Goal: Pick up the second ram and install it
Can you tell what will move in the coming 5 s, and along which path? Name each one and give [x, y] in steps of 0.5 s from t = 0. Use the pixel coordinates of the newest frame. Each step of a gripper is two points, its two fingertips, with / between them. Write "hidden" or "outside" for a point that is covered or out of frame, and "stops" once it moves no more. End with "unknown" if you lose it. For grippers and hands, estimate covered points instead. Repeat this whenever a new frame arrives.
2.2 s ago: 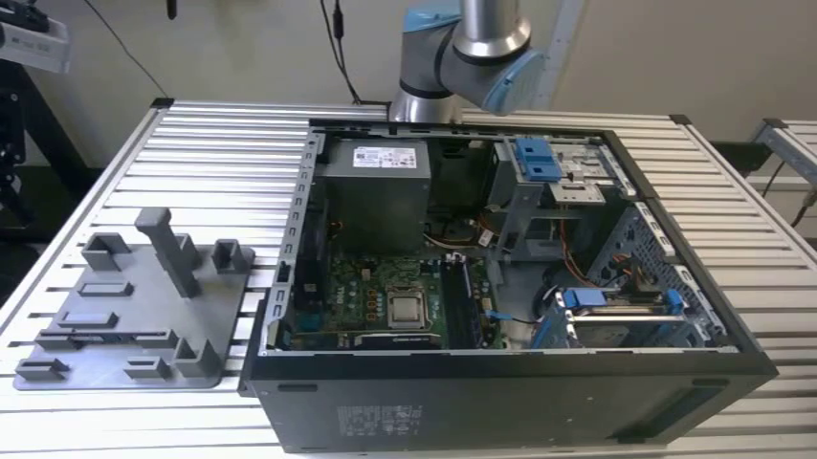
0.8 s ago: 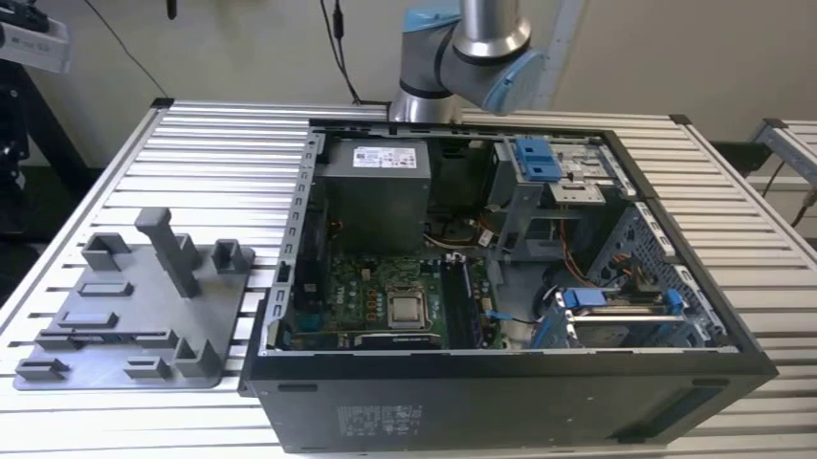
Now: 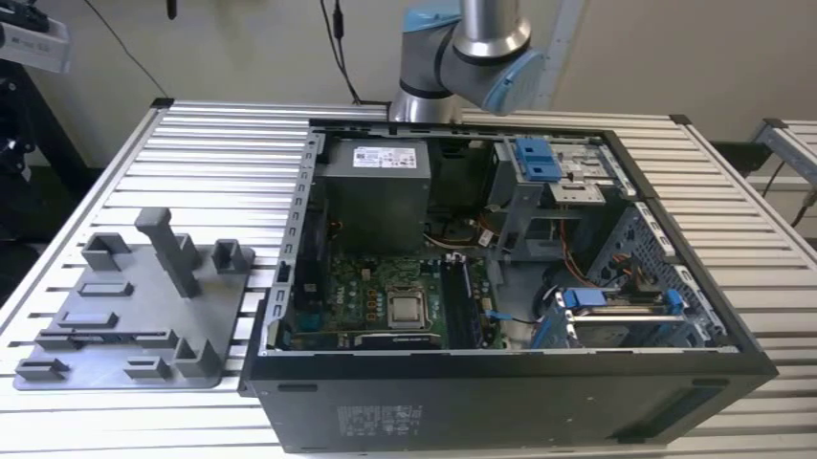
gripper: [31, 211]/[9, 239] [31, 211]/[9, 239] [31, 211]/[9, 239] [33, 212]/[12, 240] [36, 215]/[16, 243] [39, 216]/[20, 244] [45, 220]/[27, 248] [49, 225]/[32, 253] [52, 228]/[36, 256] [57, 233]/[41, 261] [60, 239]/[45, 267]

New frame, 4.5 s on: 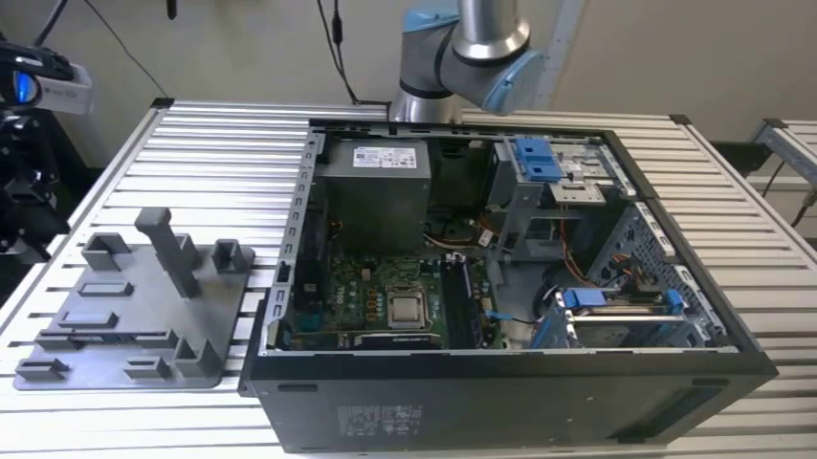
gripper: [57, 233]/[41, 261] [60, 239]/[45, 267] [64, 245]/[50, 272] [68, 251]/[54, 278] [73, 257]/[59, 284] [77, 263]/[64, 290] [81, 269]/[68, 296] [83, 272]/[71, 299] [86, 276]/[74, 303] stops

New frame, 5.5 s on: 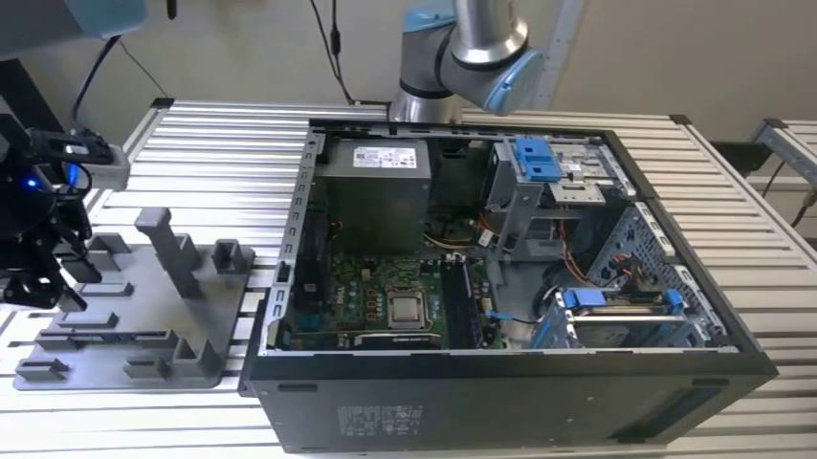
gripper: [91, 283]/[79, 310] [93, 287]/[82, 314] [95, 294]/[83, 321] [96, 300]/[84, 328] [98, 307]/[87, 334] [101, 311]/[90, 338] [103, 315]/[93, 341] [106, 318]/[96, 345] [108, 321]/[99, 347] stops

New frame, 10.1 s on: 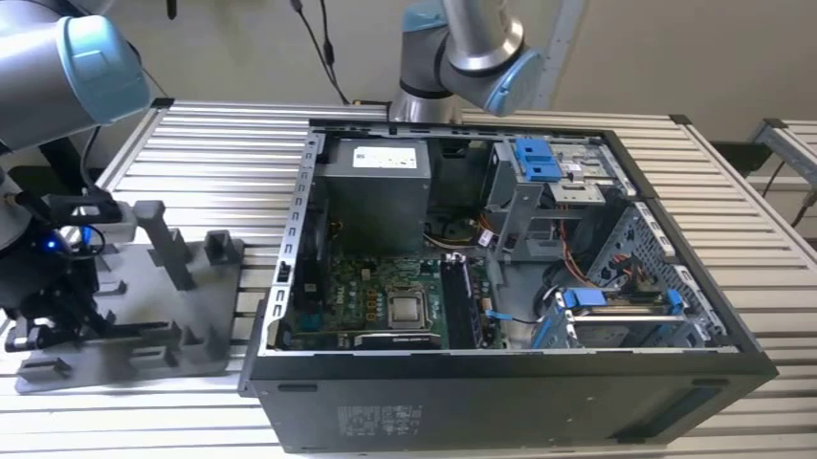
RAM stick: [103, 333] [101, 329] [97, 328] [91, 324] [87, 320] [83, 314] [79, 307] [76, 302] [73, 296] [69, 289] [65, 285]
gripper: [99, 332]/[98, 336] [96, 330]/[94, 333] [93, 327]/[92, 331] [89, 324]/[87, 327] [83, 320]/[82, 323] [78, 315]/[76, 318] [74, 309]/[72, 312] [74, 304]/[73, 308] [69, 298]/[67, 302] [63, 291]/[61, 295] [57, 286]/[56, 289]

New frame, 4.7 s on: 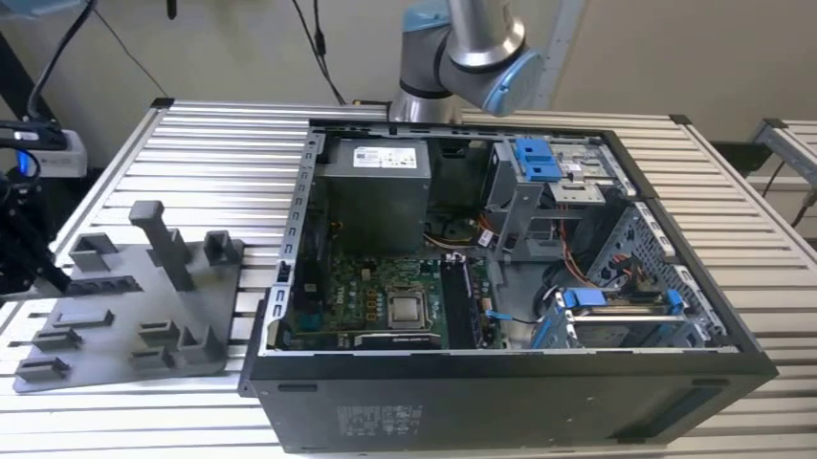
RAM stick: [68, 287] [63, 284] [60, 281] [56, 277] [52, 272] [48, 265] [43, 259] [38, 251] [33, 243] [28, 235] [23, 228]
gripper: [60, 289]/[59, 293] [56, 285]/[55, 288] [53, 282]/[51, 286] [49, 278]/[47, 282] [43, 272]/[41, 276] [38, 267]/[36, 270] [32, 260]/[30, 264] [26, 253]/[24, 257] [20, 247]/[17, 250] [11, 238]/[9, 241] [3, 229]/[1, 232]

